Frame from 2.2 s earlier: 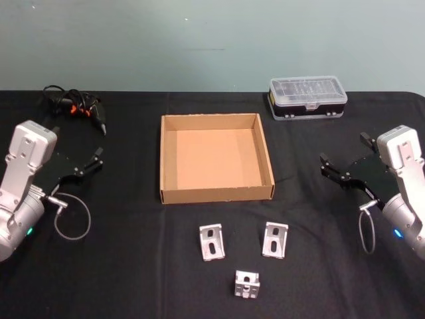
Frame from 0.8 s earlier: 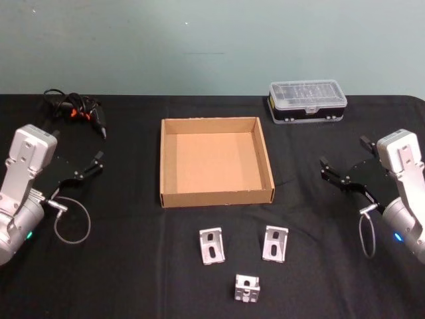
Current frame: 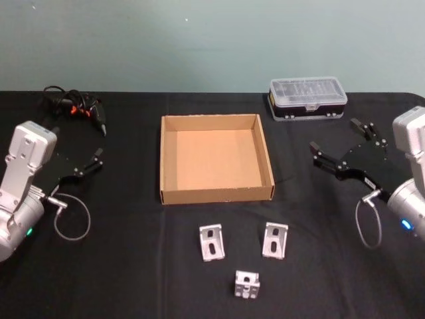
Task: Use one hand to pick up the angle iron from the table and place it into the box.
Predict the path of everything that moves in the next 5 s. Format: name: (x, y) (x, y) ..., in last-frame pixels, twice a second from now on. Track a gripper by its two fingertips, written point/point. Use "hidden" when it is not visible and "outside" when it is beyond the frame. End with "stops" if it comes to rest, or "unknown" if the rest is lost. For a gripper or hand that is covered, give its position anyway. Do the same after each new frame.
silver angle bracket: (275, 241) (275, 241) (275, 241) (275, 241) (275, 241) (275, 241) (275, 241) (275, 241) (273, 243) (272, 223) (269, 165)
robot's right gripper: (315, 147)/(352, 124) (292, 168)/(323, 136) (282, 229)/(301, 192) (284, 247)/(301, 214) (276, 248)/(294, 217) (272, 251)/(289, 220) (270, 250)/(286, 221) (273, 242)/(281, 227) (277, 237)/(280, 233) (277, 217)/(280, 213) (276, 157)/(280, 153)

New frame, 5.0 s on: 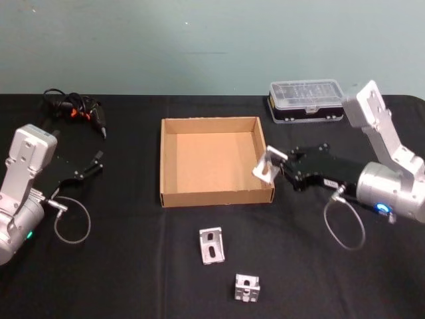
silver angle bracket: (269, 165) (256, 154) (245, 163) (240, 171) stops
robot's right gripper: (276, 157)/(280, 153) (261, 146)/(264, 143) (249, 157)/(253, 153) (243, 164)/(251, 157) (245, 154)/(265, 134) (245, 204)/(265, 168) (247, 282)/(258, 235) (250, 308)/(258, 261) (245, 316)/(251, 270) (242, 310)/(247, 272) (242, 296)/(245, 279)

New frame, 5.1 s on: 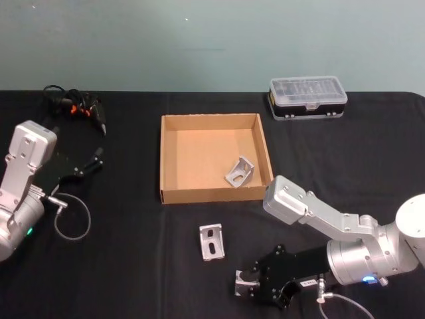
silver angle bracket: (247, 284) (245, 252) (241, 220) (226, 194) (212, 168) (211, 172) (210, 175) stops
robot's right gripper: (243, 292)/(245, 280) (244, 287)/(245, 283) (241, 206)/(242, 202) (221, 162)/(223, 159) (208, 163)/(209, 161) (207, 168)/(209, 166) (206, 172)/(212, 163) (210, 164)/(227, 142) (215, 217)/(226, 177) (218, 243)/(223, 202) (207, 250)/(211, 212)

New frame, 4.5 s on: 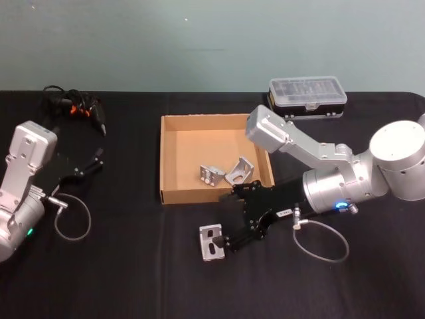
silver angle bracket: (212, 243) (212, 243) (212, 243) (212, 243) (211, 244) (211, 224) (211, 205) (213, 176) (215, 148) (216, 141) (217, 148)
robot's right gripper: (218, 243)/(223, 202) (207, 250)/(211, 212) (204, 253)/(208, 215) (205, 249)/(208, 221) (208, 239)/(209, 229) (210, 236)/(210, 232) (211, 194)/(212, 190) (227, 130)/(229, 127) (220, 122)/(223, 119) (219, 135)/(221, 133) (219, 142)/(223, 138)

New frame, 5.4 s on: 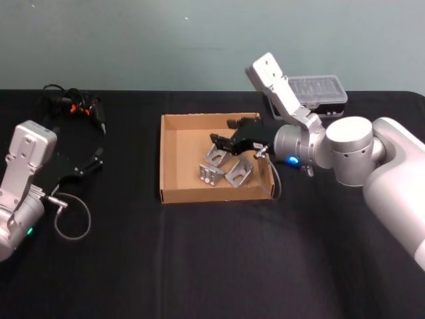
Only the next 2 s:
robot's right gripper: (215, 138)/(230, 125) (232, 127)/(263, 105) (277, 139)/(314, 119) (301, 145)/(340, 128) (299, 145)/(337, 128)

